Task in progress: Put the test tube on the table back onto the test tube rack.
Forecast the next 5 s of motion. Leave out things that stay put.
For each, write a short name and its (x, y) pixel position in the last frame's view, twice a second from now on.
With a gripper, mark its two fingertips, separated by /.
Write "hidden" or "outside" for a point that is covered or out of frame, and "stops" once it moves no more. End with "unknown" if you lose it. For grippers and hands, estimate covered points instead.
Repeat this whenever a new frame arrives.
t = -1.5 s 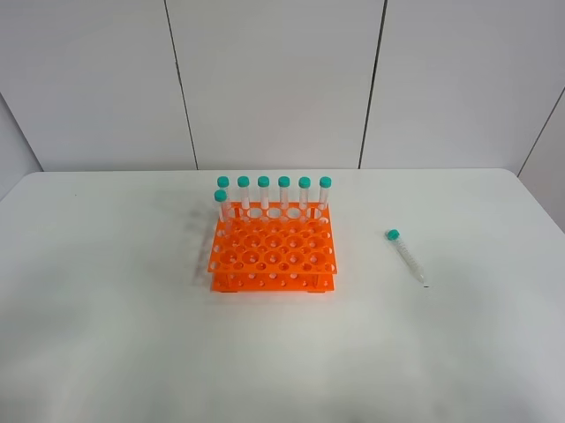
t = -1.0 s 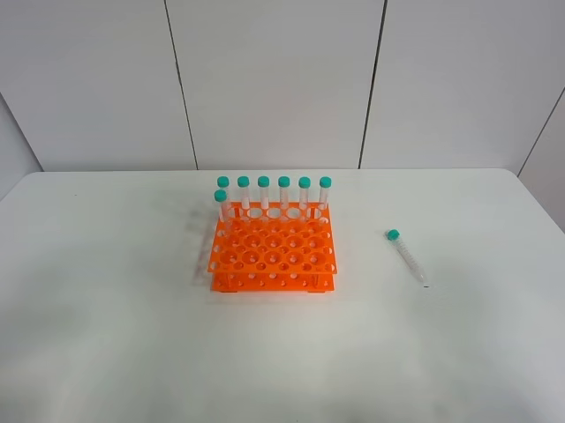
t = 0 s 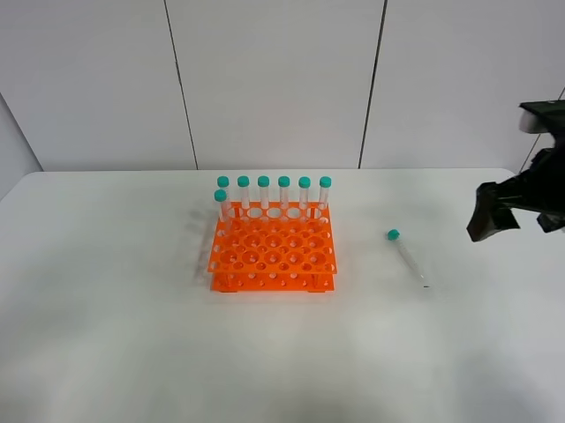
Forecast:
clear test tube with teal cap: (407, 256) (407, 256) (407, 256) (407, 256) (407, 256) (407, 256) (411, 256) (423, 249) (451, 198) (451, 231) (358, 197)
right gripper: (472, 239)/(544, 230) (438, 245)/(500, 236) (404, 251)/(456, 241) (391, 260)/(441, 251) (388, 270)/(437, 262) (389, 270)/(436, 262) (407, 268)/(423, 265) (422, 263)/(434, 260) (453, 214)/(465, 210) (454, 251)/(469, 246) (364, 221)/(384, 226)

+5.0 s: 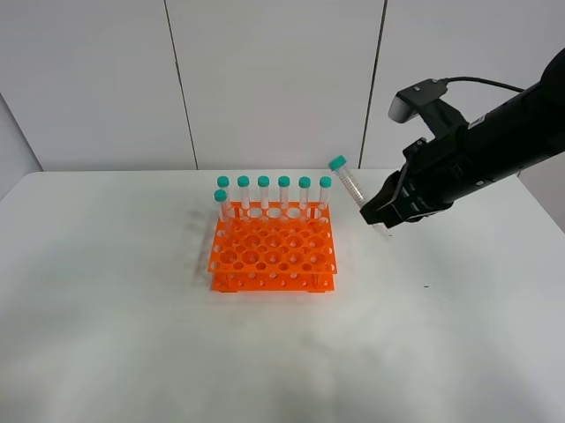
clear test tube with teal cap: (360, 197) (329, 207) (299, 218) (293, 218) stops
left gripper: outside outside (34, 211)/(12, 224) (136, 157)/(113, 176) (240, 154)/(214, 172) (292, 169)/(264, 185) (293, 169)/(266, 185) (288, 172)/(269, 183) (285, 174)/(273, 182) stops
right gripper: (366, 220)/(387, 226) (336, 230)/(353, 231) (306, 239)/(320, 237) (298, 239)/(312, 236) (298, 239)/(313, 236) (295, 237)/(309, 234) (294, 235)/(308, 233) (293, 235)/(308, 232) (291, 238)/(316, 234) (315, 222)/(352, 215) (380, 190)/(434, 171)

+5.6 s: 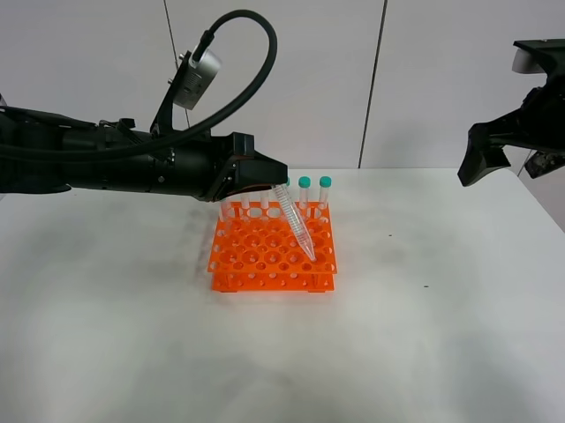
clear test tube with teal cap: (291, 216) (291, 216) (291, 216) (293, 217) (294, 214) (280, 193) (264, 180) (256, 183) (248, 187) (243, 191) (242, 197)
left gripper: (286, 174)/(274, 182) (286, 174)/(274, 182) (286, 174)/(274, 182) (288, 175)/(275, 183) (288, 172)/(275, 180) (274, 148)/(261, 157) (262, 141)/(250, 145) (262, 159)/(250, 153) (261, 177)/(250, 161) (261, 189)/(250, 168) (261, 195)/(249, 175)
right gripper: (463, 184)/(531, 176) (482, 221)/(551, 213) outside outside outside outside outside outside outside outside outside

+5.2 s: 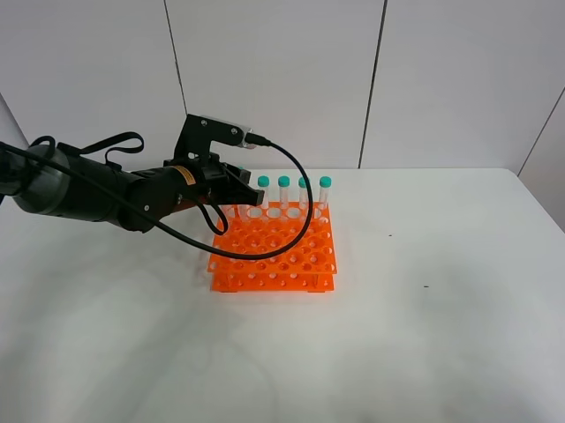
clear test tube with teal cap: (242, 199) (243, 207) (240, 205) (239, 209) (239, 214) stops
left gripper: (260, 198)/(249, 178) (263, 205)/(250, 184) (258, 201)/(246, 181) (258, 206)/(245, 187) (258, 212)/(245, 193) (259, 214)/(245, 196) (259, 215)/(246, 196) (261, 214)/(250, 194) (263, 205)/(256, 187) (257, 186)/(248, 167) (204, 177)/(207, 163)

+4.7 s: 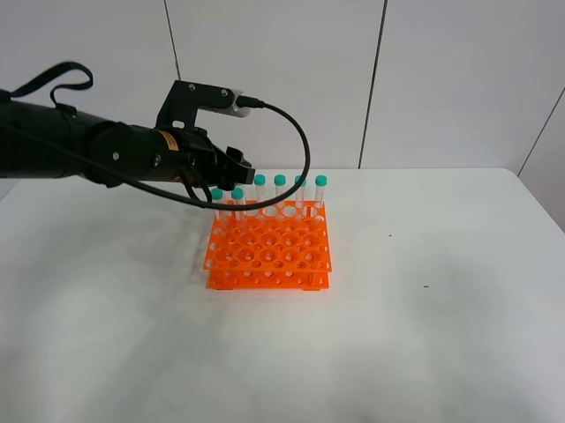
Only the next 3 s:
left gripper: (252, 176)/(242, 156) (165, 177)/(180, 168) (78, 178)/(117, 180) (62, 180)/(102, 180) outside outside outside

